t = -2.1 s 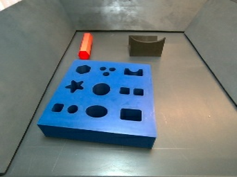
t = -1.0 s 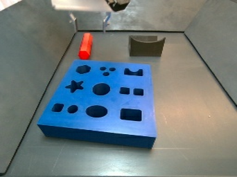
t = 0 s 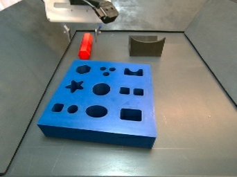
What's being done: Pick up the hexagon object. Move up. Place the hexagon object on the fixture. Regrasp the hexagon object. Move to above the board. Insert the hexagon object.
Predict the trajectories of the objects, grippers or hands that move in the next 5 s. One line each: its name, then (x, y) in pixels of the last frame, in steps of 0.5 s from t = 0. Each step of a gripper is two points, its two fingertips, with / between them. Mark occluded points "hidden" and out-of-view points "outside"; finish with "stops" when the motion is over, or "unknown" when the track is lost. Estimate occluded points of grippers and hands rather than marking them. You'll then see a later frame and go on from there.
red hexagonal peg: (86, 46) (86, 46) (86, 46) (85, 46) (84, 45) (84, 43) (83, 38) (83, 31) (82, 24) (82, 17) (83, 12)
gripper: (96, 42)/(73, 42) (95, 46)/(73, 46) (94, 50)/(72, 50) (89, 53)/(79, 53) (90, 53)/(80, 53) (89, 52)/(79, 52) (88, 44)/(78, 44) (88, 38)/(78, 38) (88, 31)/(77, 32) (87, 24)/(76, 24) (86, 15)/(74, 15)

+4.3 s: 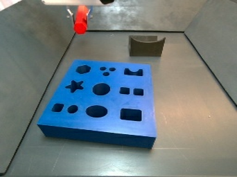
red hexagonal peg: (81, 19) (83, 14) (84, 9) (88, 7) (100, 15) (110, 19) (123, 11) (139, 3) (147, 5) (148, 14) (147, 26)
gripper: (87, 27)/(77, 27) (86, 19)/(75, 19) (85, 8)/(73, 8) (97, 14)/(85, 14) (107, 23)/(96, 24) (115, 28)/(104, 29) (131, 16)/(120, 17) (146, 6)/(134, 7) (157, 5)/(146, 6) (155, 22)/(144, 22) (154, 29)/(144, 29)

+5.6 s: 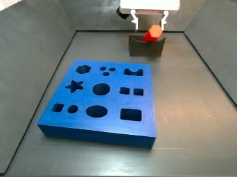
gripper: (160, 31)/(141, 31) (166, 17)/(141, 17) outside outside outside outside outside outside outside stops

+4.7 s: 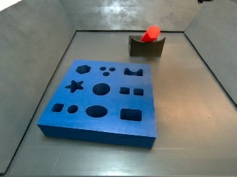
red hexagonal peg: (149, 36) (149, 36) (149, 36) (149, 36) (149, 36) (149, 36) (149, 36) (149, 36) (150, 30) (153, 11) (151, 1)
gripper: outside outside outside outside outside outside (161, 16)/(136, 16) (160, 33)/(137, 33) (156, 32)/(145, 32) (161, 12)/(149, 11) outside

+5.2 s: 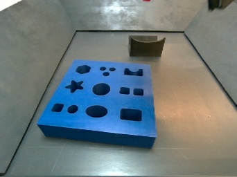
red hexagonal peg: (147, 0) hidden hidden hidden (117, 3) (116, 5) (105, 9) (89, 17) (88, 19) (88, 24) (86, 36)
gripper: outside outside outside outside outside outside outside outside outside (99, 14)/(83, 9) (96, 26)/(82, 21)

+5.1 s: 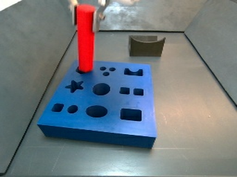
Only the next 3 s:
red hexagonal peg: (86, 39) (83, 41) (81, 42) (79, 43) (86, 43) (93, 43) (98, 43)
blue shape-hole board: (101, 100) (101, 100) (100, 100) (100, 101) (104, 98) (108, 95) (111, 93)
gripper: (95, 32)/(81, 27) (92, 34)/(78, 29) (96, 31)/(82, 27) (87, 37)/(74, 31) (97, 34)/(85, 29) (101, 38)/(91, 33) (102, 41)/(94, 36)

